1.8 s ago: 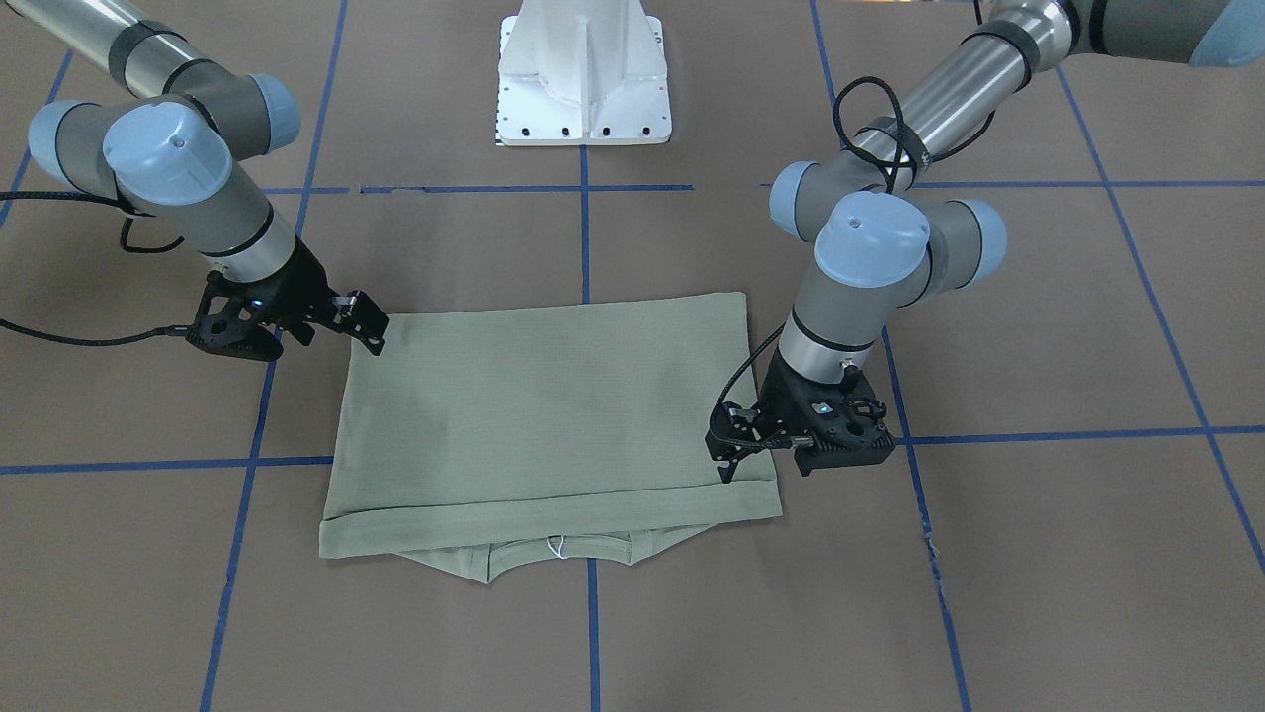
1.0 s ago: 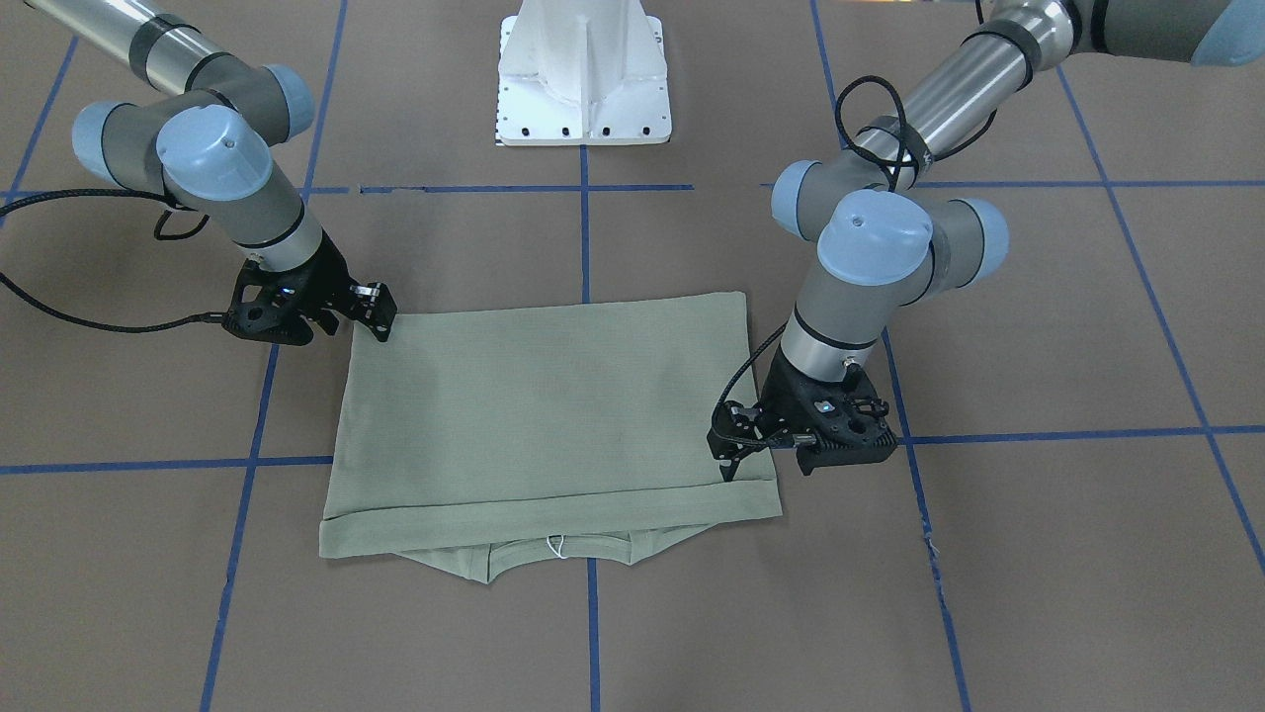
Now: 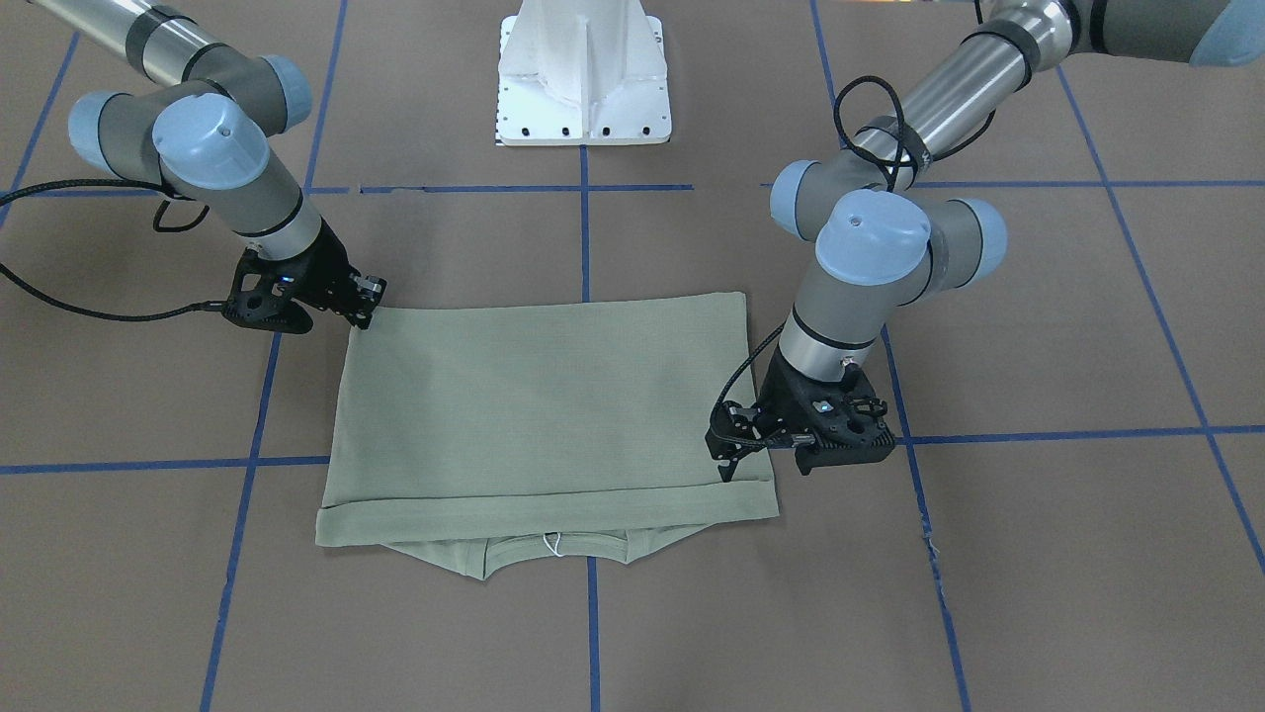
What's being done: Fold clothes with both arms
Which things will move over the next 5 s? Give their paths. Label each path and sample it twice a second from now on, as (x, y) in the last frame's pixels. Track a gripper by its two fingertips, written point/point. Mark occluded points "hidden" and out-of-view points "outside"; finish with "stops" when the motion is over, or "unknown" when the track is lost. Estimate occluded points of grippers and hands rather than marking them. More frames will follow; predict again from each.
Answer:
olive green folded shirt: (550, 427) (516, 372) (483, 317) (449, 262) (449, 260) (449, 259) (449, 259) (449, 259) (449, 259) (449, 259) (466, 274)
robot's left gripper: (797, 471)/(725, 476) (796, 471)/(724, 475) (796, 471)/(724, 476) (790, 464)/(717, 466) (738, 358)/(673, 355) (655, 263)/(599, 264) (656, 257)/(603, 261) (668, 270)/(616, 276) (659, 261)/(609, 266) (647, 261)/(615, 264) (636, 270)/(632, 271)
robot's right gripper: (366, 327)/(364, 327) (353, 221)/(352, 221) (380, 102)/(378, 102) (409, 96)/(376, 94) (376, 184)/(319, 175) (342, 215)/(286, 203) stops

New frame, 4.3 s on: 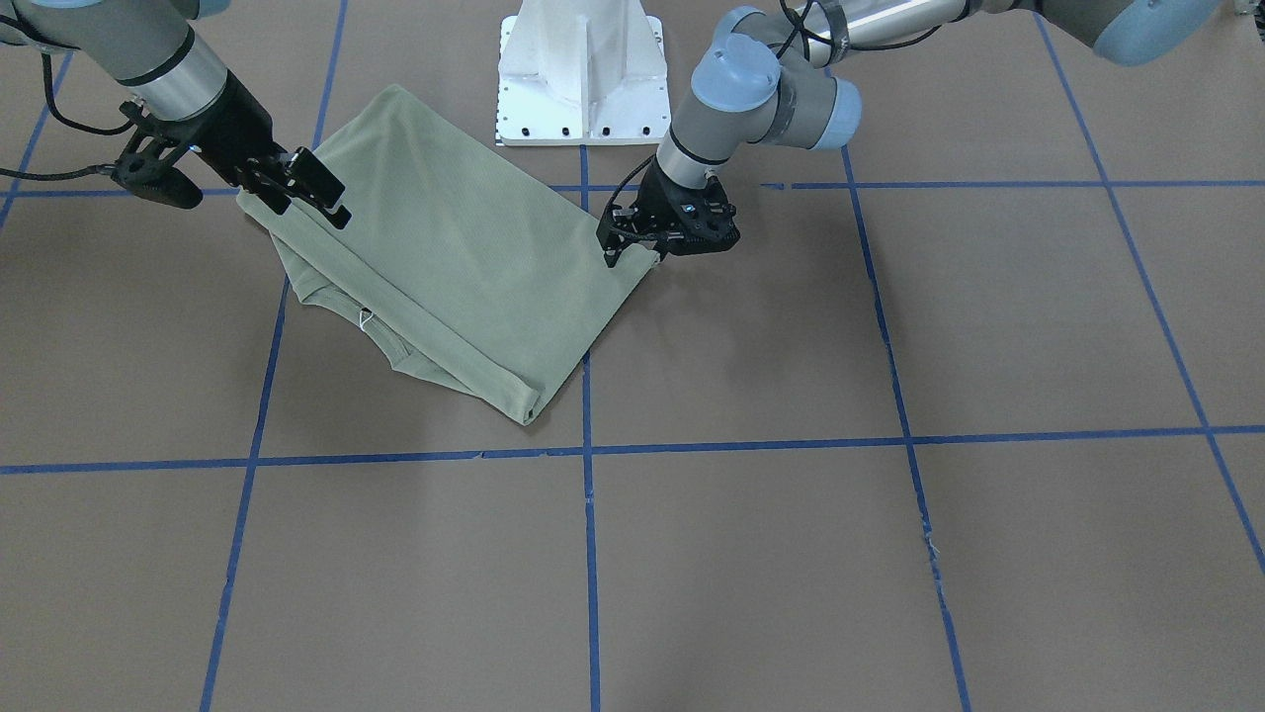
olive green folded shirt: (449, 259) (449, 259) (490, 294) (535, 334) (558, 375) (580, 417) (592, 437) stops
robot's left gripper: (654, 259)/(608, 263) (635, 264)/(625, 265) (653, 295)/(649, 296) (716, 390)/(712, 391) (728, 500)/(723, 501) (710, 587)/(704, 587) (753, 608)/(704, 611) (827, 611)/(747, 608) (878, 545)/(801, 538) (887, 485)/(809, 476) (883, 478)/(805, 468)
robot's right gripper: (345, 224)/(289, 211) (345, 224)/(289, 211) (352, 223)/(296, 212) (360, 224)/(303, 215) (364, 236)/(307, 226) (375, 242)/(318, 232) (389, 252)/(330, 244) (437, 265)/(367, 258) (497, 280)/(424, 274) (535, 296)/(466, 295) (546, 272)/(481, 273)

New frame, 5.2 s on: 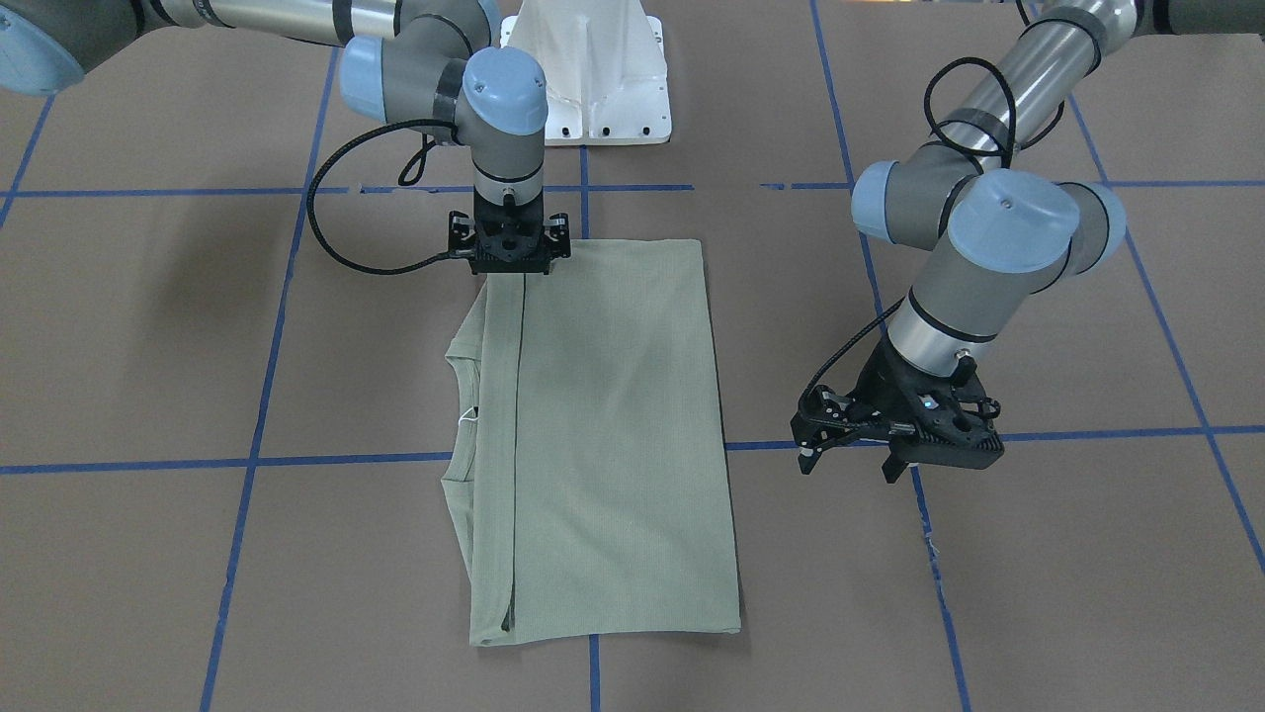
robot's left gripper: (881, 477)/(804, 468) (877, 476)/(800, 466) (874, 475)/(797, 465) (857, 466)/(782, 458) (839, 457)/(766, 449) (836, 455)/(763, 447) (838, 456)/(765, 448) (837, 456)/(764, 448) (835, 456)/(762, 448) (816, 450)/(744, 441) (808, 445)/(737, 436)
robot's right gripper: (540, 269)/(475, 269) (525, 267)/(461, 266) (507, 265)/(443, 263) (472, 262)/(407, 260) (436, 266)/(369, 264) (457, 299)/(387, 299) (506, 330)/(436, 332) (492, 335)/(423, 336) (476, 332)/(407, 332) (410, 337)/(338, 336) (429, 351)/(353, 353)

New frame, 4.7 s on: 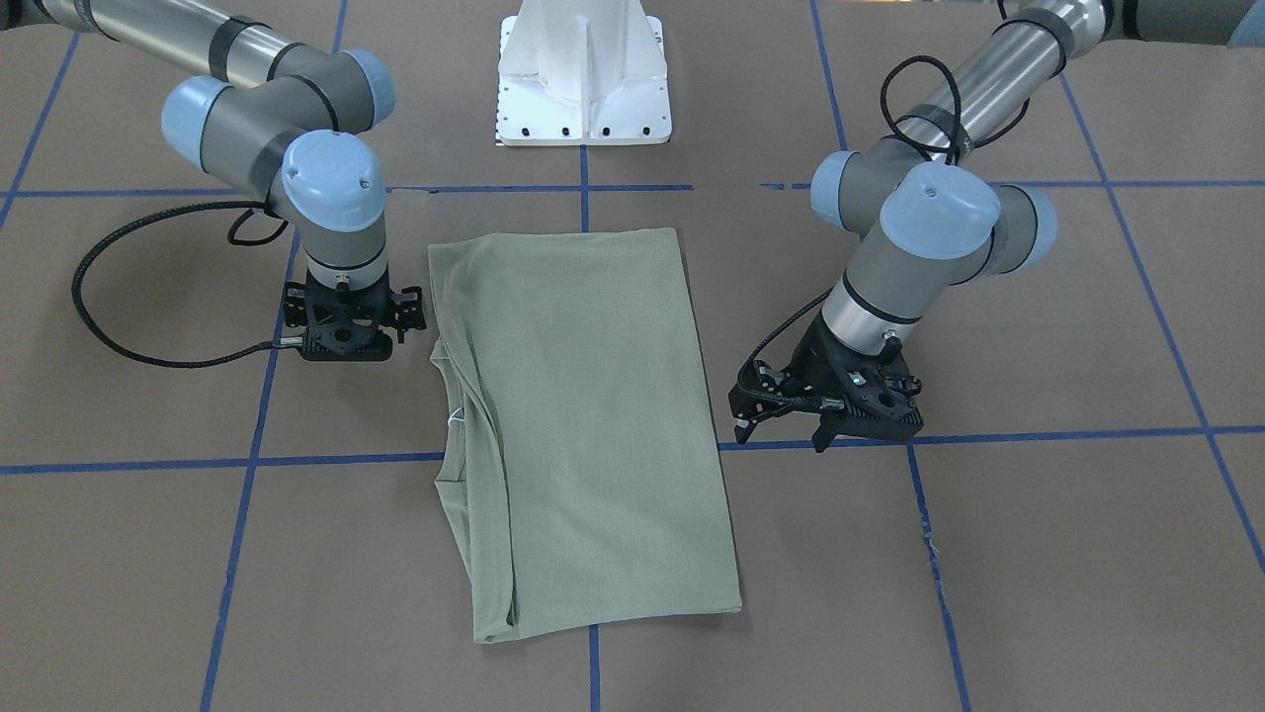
robot's left gripper: (810, 446)/(739, 438) (808, 444)/(736, 434) (797, 428)/(722, 410) (795, 423)/(719, 403) stops
robot's right gripper: (397, 337)/(323, 337) (450, 361)/(375, 365) (488, 374)/(417, 384) (497, 387)/(428, 397) (485, 400)/(414, 410) (466, 414)/(393, 425) (427, 433)/(352, 444) (477, 443)/(401, 455) (489, 427)/(415, 439) (483, 418)/(411, 430) (471, 421)/(399, 433)

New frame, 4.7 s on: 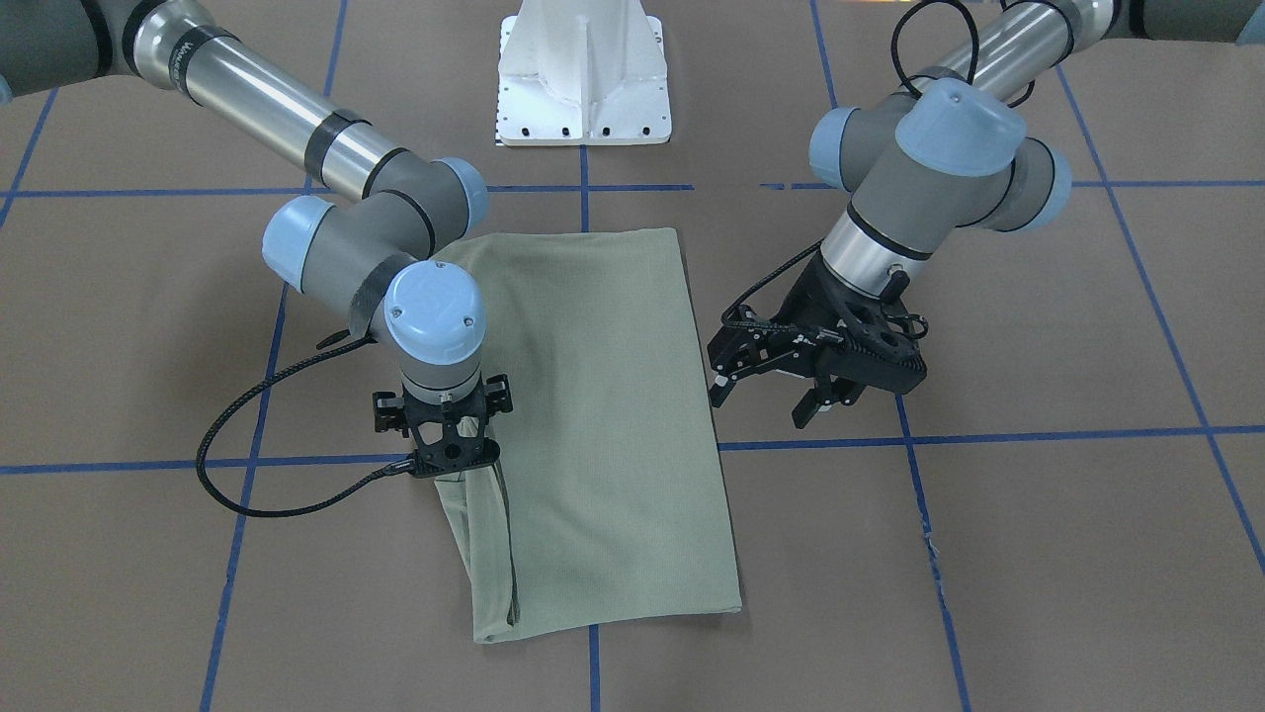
robot's left gripper: (792, 423)/(715, 402) (792, 423)/(716, 403) (790, 423)/(714, 403) (791, 423)/(715, 403) (784, 410)/(709, 390) (723, 295)/(662, 285) (671, 216)/(617, 221) (664, 202)/(611, 212) (682, 228)/(630, 242) (685, 239)/(637, 253) (679, 241)/(637, 253)
robot's right gripper: (481, 418)/(409, 430) (465, 426)/(392, 437) (430, 440)/(354, 449) (427, 449)/(350, 461) (456, 438)/(375, 452) (431, 312)/(347, 324) (411, 277)/(329, 285) stops

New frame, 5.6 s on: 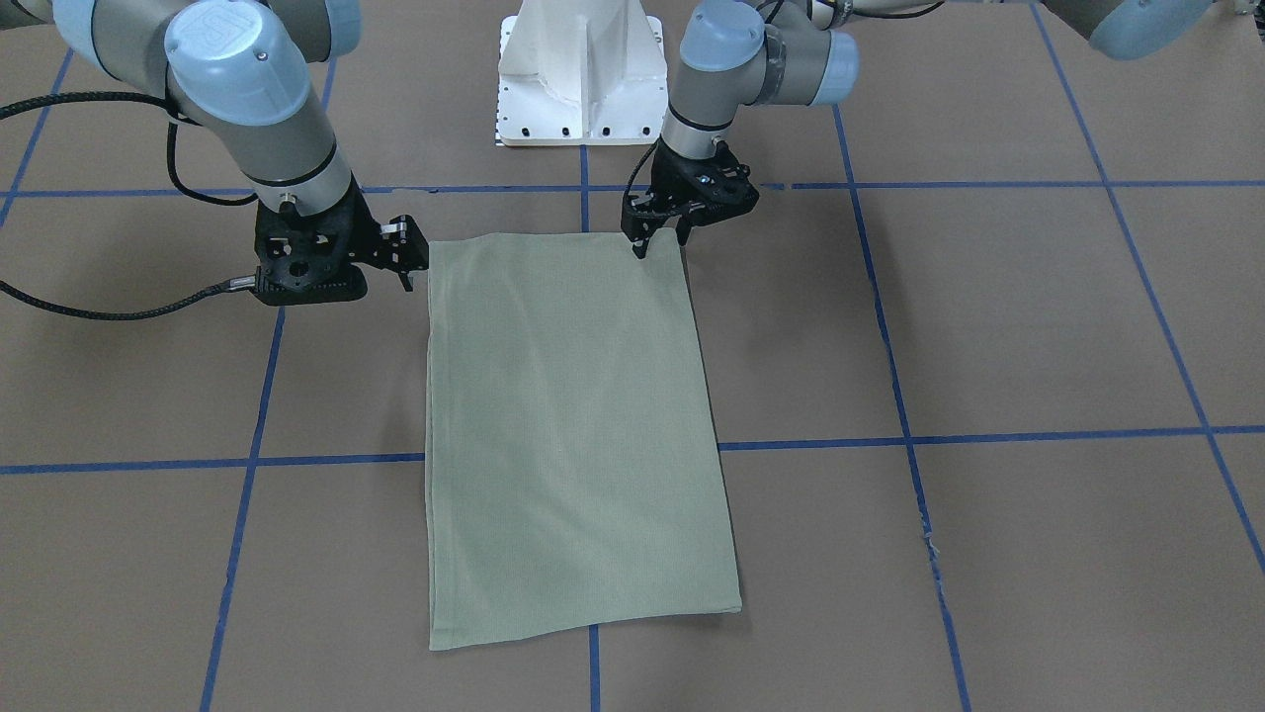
robot's left gripper: (677, 244)/(638, 255) (662, 250)/(652, 253) (655, 246)/(649, 248) (646, 237)/(641, 238) stops
robot's right gripper: (407, 285)/(325, 291) (408, 285)/(326, 291) (417, 282)/(336, 287) (474, 253)/(402, 246) (498, 240)/(439, 221) (499, 244)/(443, 222) (503, 253)/(448, 230) (508, 251)/(454, 229) (504, 255)/(450, 233) (501, 258)/(450, 237) (498, 257)/(458, 240)

